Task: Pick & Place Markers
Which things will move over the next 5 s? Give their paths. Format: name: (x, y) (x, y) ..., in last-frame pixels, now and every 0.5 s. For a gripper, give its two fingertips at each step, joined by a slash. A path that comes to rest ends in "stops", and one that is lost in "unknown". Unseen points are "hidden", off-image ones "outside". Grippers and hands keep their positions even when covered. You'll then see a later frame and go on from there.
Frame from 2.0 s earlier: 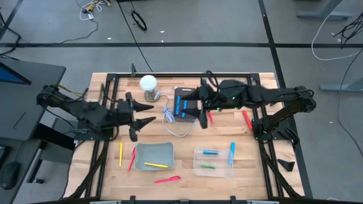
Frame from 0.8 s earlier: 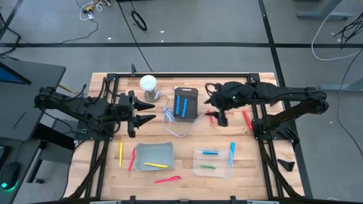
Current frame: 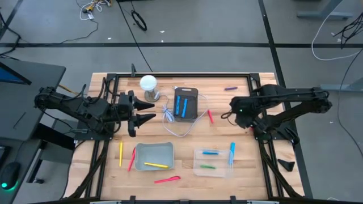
light blue marker: (231, 154) (231, 154) (231, 154) (231, 154) (231, 154) (231, 154) (231, 153) (235, 148) (237, 144) (235, 140) (238, 135)
robot's right gripper: (245, 126)/(237, 118) (244, 127)/(236, 121) (242, 133)/(234, 127) (241, 141)/(233, 135) (240, 148)/(232, 143) (236, 148)/(230, 145) (234, 148)/(232, 146) (242, 143)/(240, 142) (246, 143)/(245, 141) (244, 144)/(244, 142) (242, 143)/(244, 142)

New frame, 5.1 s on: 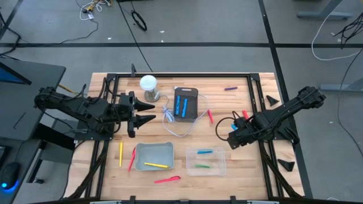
light blue marker: (239, 134) (237, 127) (218, 117) (203, 108) (192, 102) (189, 102) (188, 104) stops
robot's left gripper: (156, 107)/(156, 116) (156, 106)/(156, 116) (152, 103)/(153, 113) (151, 106)/(151, 116) (151, 107)/(151, 118) (152, 109)/(150, 119) stops
robot's right gripper: (241, 142)/(243, 141) (236, 136)/(239, 135) (215, 124)/(217, 125) (201, 112)/(203, 113) (190, 101)/(191, 101) (192, 101)/(194, 101) (189, 106)/(191, 106) (187, 110)/(188, 110) (185, 110)/(190, 110) (184, 109)/(188, 109) (188, 108)/(191, 106)

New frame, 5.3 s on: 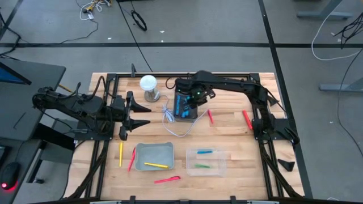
robot's left gripper: (152, 111)/(151, 122) (152, 111)/(151, 121) (152, 110)/(151, 121) (150, 109)/(149, 120) (150, 109)/(150, 120) (150, 109)/(150, 119) (150, 106)/(150, 116) (150, 103)/(150, 112) (150, 107)/(150, 116) (150, 111)/(149, 120) (149, 113)/(149, 122)
robot's right gripper: (195, 108)/(198, 106) (201, 103)/(206, 99) (201, 104)/(206, 100) (212, 99)/(219, 97) (235, 105)/(242, 106) (238, 106)/(242, 112) (227, 101)/(229, 107) (219, 91)/(220, 96) (222, 96)/(221, 102) (231, 102)/(231, 108) (250, 107)/(250, 113)

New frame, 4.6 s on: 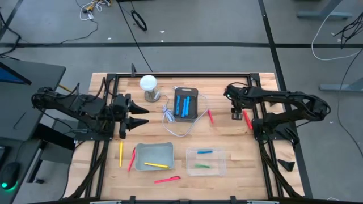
robot's left gripper: (150, 112)/(149, 121) (149, 113)/(149, 122) (149, 113)/(149, 122) (148, 114)/(149, 123) (146, 115)/(146, 124) (144, 117)/(144, 125) (145, 117)/(144, 125) (146, 116)/(145, 124) (146, 121)/(144, 130) (145, 124)/(143, 132) (145, 124)/(143, 132)
robot's right gripper: (233, 103)/(233, 109) (250, 107)/(249, 113) (249, 110)/(249, 115) (249, 112)/(248, 117) (248, 114)/(248, 119) (242, 114)/(242, 119) (245, 111)/(245, 116) (248, 106)/(250, 111) (239, 101)/(242, 105) (244, 104)/(250, 106) (248, 106)/(254, 108)

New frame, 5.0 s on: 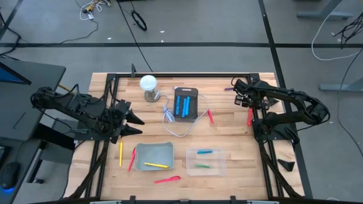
thick red marker: (250, 116) (250, 116) (250, 116) (245, 118) (242, 121) (235, 112) (215, 108) (196, 104) (187, 105) (181, 107) (176, 111)
robot's left gripper: (145, 124)/(143, 132) (145, 124)/(143, 132) (144, 126)/(142, 134) (144, 126)/(142, 134) (144, 126)/(142, 134) (145, 121)/(144, 129) (146, 109)/(147, 117) (147, 102)/(149, 109) (163, 105)/(164, 113) (177, 107)/(177, 115) (182, 109)/(181, 117)
robot's right gripper: (248, 106)/(254, 108) (249, 111)/(255, 111) (248, 114)/(253, 114) (241, 116)/(246, 116) (240, 117)/(241, 118) (233, 108)/(235, 108) (217, 95)/(219, 95) (193, 96)/(194, 95) (180, 102)/(180, 100) (180, 104)/(179, 102) (173, 107)/(173, 106)

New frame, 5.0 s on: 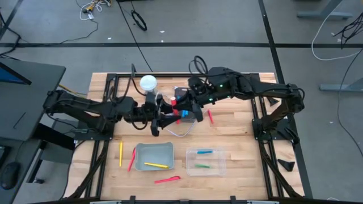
thick red marker: (176, 111) (175, 113) (172, 114) (169, 110) (165, 106) (162, 102) (167, 106) (170, 108) (171, 105) (177, 100) (189, 92)
robot's left gripper: (182, 109)/(181, 117) (182, 115)/(182, 120) (181, 116)/(181, 119) (170, 108)/(170, 111) (167, 98)/(168, 101) (167, 97)/(167, 98) (173, 102)/(173, 103) (175, 103)/(175, 104) (173, 98)/(174, 101) (167, 92)/(170, 100) (165, 96)/(169, 105)
robot's right gripper: (173, 107)/(173, 106) (173, 109)/(173, 107) (175, 111)/(175, 107) (186, 104)/(185, 104) (176, 103)/(178, 105) (169, 113)/(171, 116) (168, 111)/(169, 114) (166, 112)/(167, 115) (166, 112)/(167, 113) (172, 101)/(173, 101) (187, 96)/(188, 96)

